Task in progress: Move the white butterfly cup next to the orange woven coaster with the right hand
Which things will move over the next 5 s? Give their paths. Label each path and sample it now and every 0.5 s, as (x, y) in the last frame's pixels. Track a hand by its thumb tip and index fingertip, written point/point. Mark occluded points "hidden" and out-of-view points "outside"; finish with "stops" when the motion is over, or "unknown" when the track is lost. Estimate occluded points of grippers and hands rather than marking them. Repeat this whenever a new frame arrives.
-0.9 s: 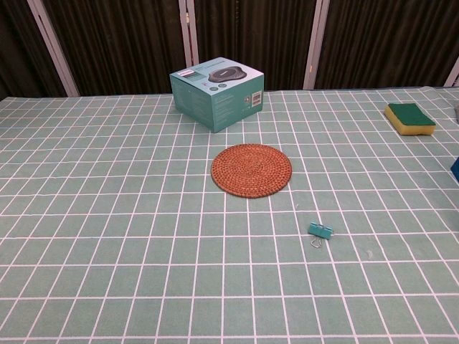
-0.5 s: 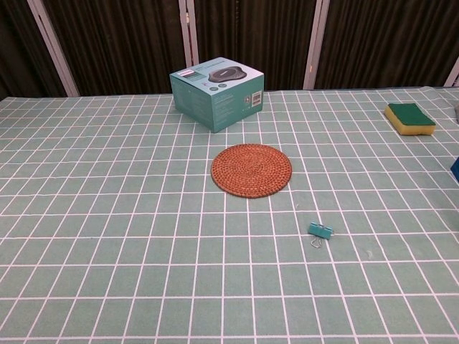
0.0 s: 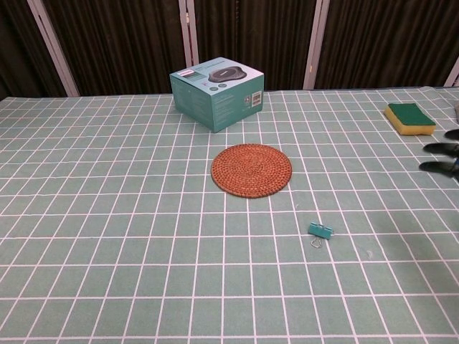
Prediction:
white butterfly paper cup: hidden hidden hidden hidden hidden (417, 191) (357, 179) (357, 189) (359, 191) (360, 192) (363, 193)
right robot hand: (458, 211)/(420, 167) (458, 251)/(392, 225) (458, 240)/(428, 214) (458, 236)/(445, 214) (458, 233)/(450, 210) (427, 209)/(380, 178) (360, 196)/(322, 167) (373, 218)/(314, 163) (395, 223)/(317, 170) (387, 226)/(303, 196) (383, 221)/(313, 197)

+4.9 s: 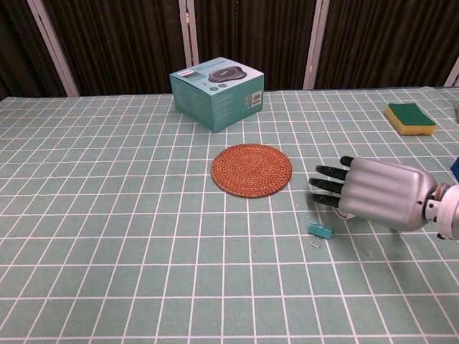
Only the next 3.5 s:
white butterfly paper cup: (361, 193) (368, 194) (341, 166) (313, 179) (294, 193) (312, 206) (327, 218) (327, 217)
right robot hand: (385, 222)/(311, 197) (373, 217)/(323, 196) (338, 188)/(301, 158) (304, 196)/(277, 163) (281, 206)/(261, 169) (301, 223)/(275, 177) (325, 244)/(290, 176) (326, 239)/(288, 165)

